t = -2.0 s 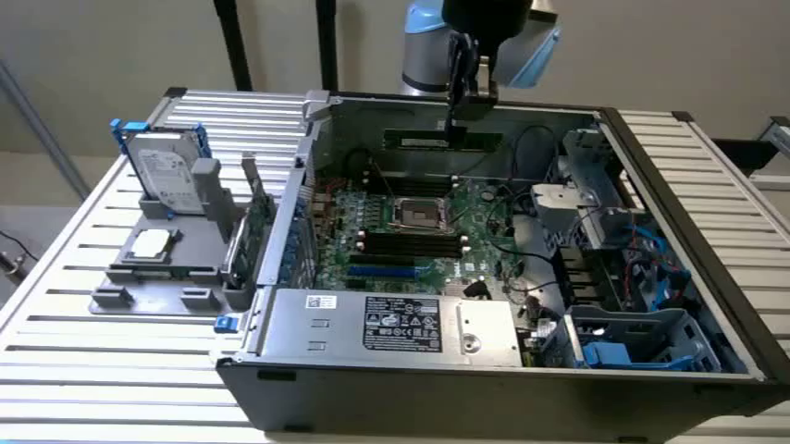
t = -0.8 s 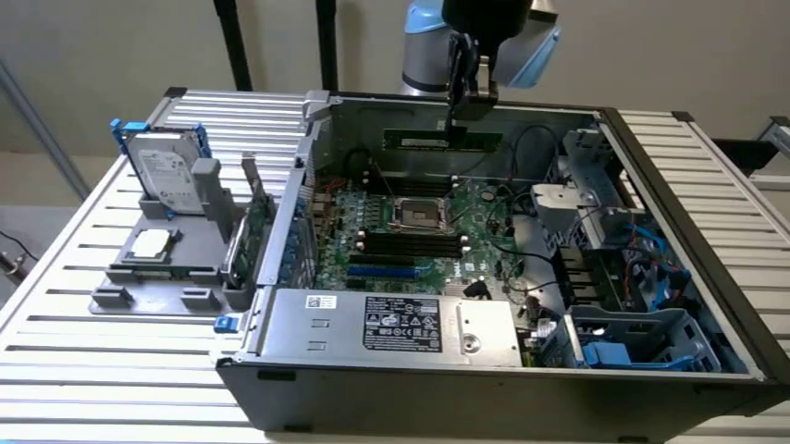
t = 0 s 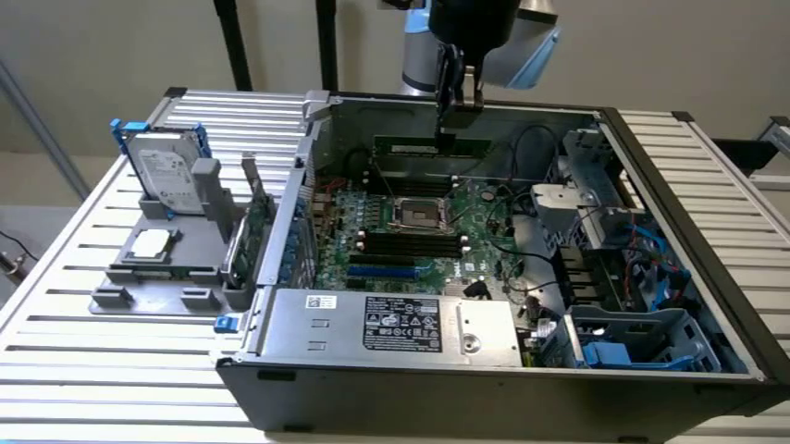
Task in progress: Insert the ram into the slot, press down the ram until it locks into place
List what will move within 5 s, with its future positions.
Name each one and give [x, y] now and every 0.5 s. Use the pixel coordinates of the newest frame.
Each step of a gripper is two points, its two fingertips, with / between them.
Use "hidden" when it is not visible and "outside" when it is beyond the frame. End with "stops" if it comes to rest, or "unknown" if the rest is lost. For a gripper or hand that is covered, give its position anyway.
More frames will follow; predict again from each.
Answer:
green RAM module: [432, 147] [429, 153] [425, 160] [423, 166] [422, 172] [421, 177] [420, 182] [420, 187] [420, 191] [421, 196] [420, 201]
gripper: [447, 134]/[447, 135] [441, 140]/[441, 141] [438, 146]/[439, 148] [437, 152]/[437, 153] [436, 158]/[436, 159] [434, 164]/[435, 165] [433, 169]/[433, 170] [432, 174]/[432, 175] [432, 179]/[432, 180] [432, 183]/[432, 185] [431, 189]/[431, 190]

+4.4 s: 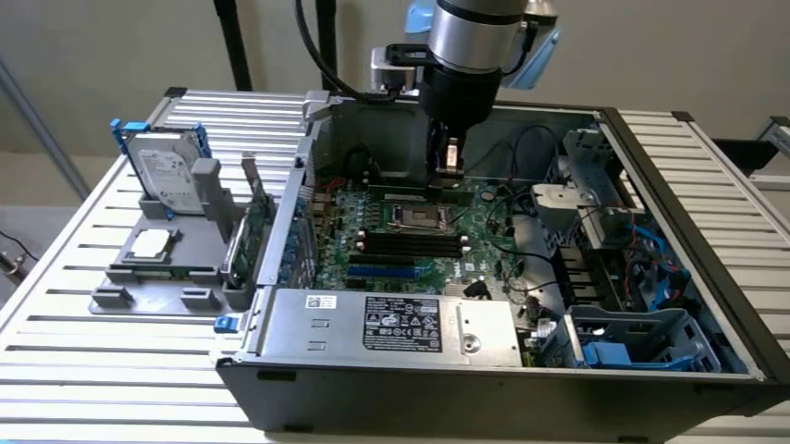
green RAM module: [421, 195] [420, 200] [419, 206] [418, 211] [417, 217] [417, 223] [416, 228] [415, 230] stops
gripper: [432, 183]/[432, 184] [431, 188]/[431, 189] [430, 194]/[430, 195] [429, 199]/[429, 200] [428, 204]/[428, 206] [427, 210]/[427, 211] [426, 214]/[426, 215] [425, 216]/[425, 217] stops

